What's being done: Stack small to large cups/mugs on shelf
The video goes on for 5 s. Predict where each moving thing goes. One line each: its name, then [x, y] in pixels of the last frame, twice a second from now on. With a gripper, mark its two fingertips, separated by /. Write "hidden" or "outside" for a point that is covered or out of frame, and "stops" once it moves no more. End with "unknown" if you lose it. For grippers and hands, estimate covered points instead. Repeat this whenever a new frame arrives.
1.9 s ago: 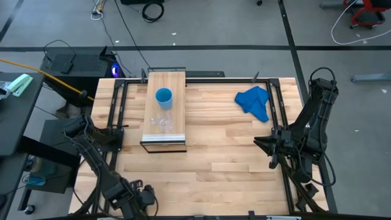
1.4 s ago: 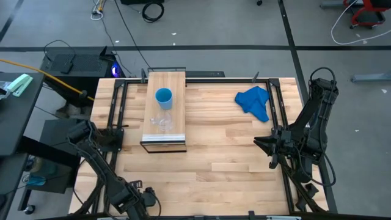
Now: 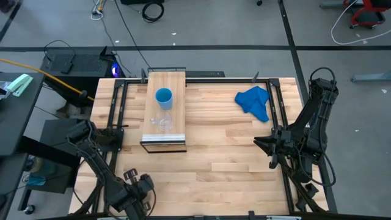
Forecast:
robot's left gripper: [144, 187]/[144, 188] [145, 184]/[145, 184] [145, 184]/[146, 185] [145, 184]/[146, 185] [144, 183]/[144, 184] [142, 183]/[142, 183] [133, 185]/[134, 185] [134, 177]/[136, 182] [136, 177]/[137, 182] [138, 178]/[139, 183] [138, 179]/[139, 184]

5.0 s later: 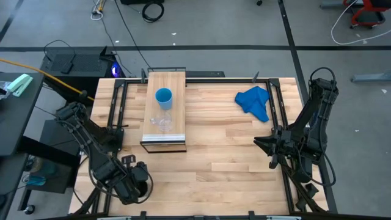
tall black cup: [139, 188] [139, 188] [139, 188] [139, 188] [140, 189] [142, 191] [144, 192] [144, 193] [153, 184] [160, 119] [159, 69]
robot's left gripper: [138, 179]/[139, 184] [138, 177]/[139, 182] [140, 176]/[140, 180] [139, 175]/[140, 179] [141, 176]/[142, 179] [143, 178]/[143, 181] [144, 178]/[144, 180] [144, 181]/[144, 182] [147, 178]/[148, 178] [152, 113]/[152, 113] [145, 58]/[145, 58]

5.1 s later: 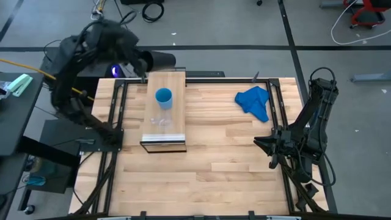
tall black cup: [158, 61] [164, 66] [166, 66] [168, 67] [170, 68] [169, 69] [165, 76] stops
robot's left gripper: [147, 55]/[147, 55] [157, 58]/[157, 58] [158, 59]/[158, 59] [160, 61]/[160, 61] [162, 63]/[162, 63] [162, 63]/[163, 63] [158, 71]/[158, 71] [153, 75]/[154, 75] [154, 72]/[154, 72] stops

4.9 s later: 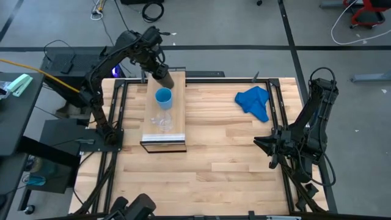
robot's left gripper: [156, 72]/[156, 73] [155, 73]/[156, 73] [155, 71]/[156, 72] [156, 70]/[158, 71] [155, 70]/[159, 72] [156, 71]/[161, 72] [149, 65]/[154, 66] [151, 78]/[154, 81] [150, 119]/[150, 127] [139, 149]/[138, 158] [130, 147]/[127, 157]

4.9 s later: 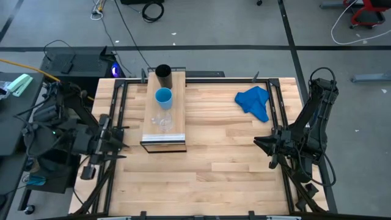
robot's left gripper: [130, 147]/[127, 157] [133, 148]/[131, 159] [133, 149]/[130, 158] [132, 152]/[129, 162] [132, 152]/[129, 162] [123, 138]/[119, 148] [96, 103]/[90, 113] [98, 113]/[92, 120] [111, 125]/[105, 132] [123, 140]/[118, 146] [130, 150]/[125, 156]
robot's right gripper: [253, 141]/[254, 138] [254, 138]/[255, 134] [258, 155]/[256, 152] [318, 125]/[312, 120] [345, 33]/[345, 27] [356, 52]/[354, 47] [314, 69]/[312, 64] [300, 84]/[298, 80] [290, 95]/[288, 92] [277, 104]/[274, 101] [268, 108]/[266, 106]

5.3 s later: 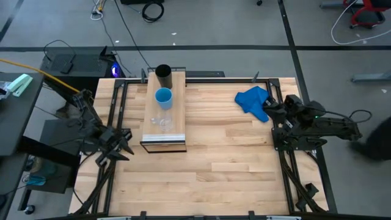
robot's right gripper: [264, 110]/[262, 108] [259, 115]/[257, 113] [254, 118]/[253, 116] [247, 122]/[246, 120] [245, 123]/[244, 121] [264, 115]/[263, 112] [268, 111]/[266, 108] [273, 109]/[271, 106] [254, 113]/[253, 110] [244, 119]/[244, 117] [244, 110]/[245, 107]

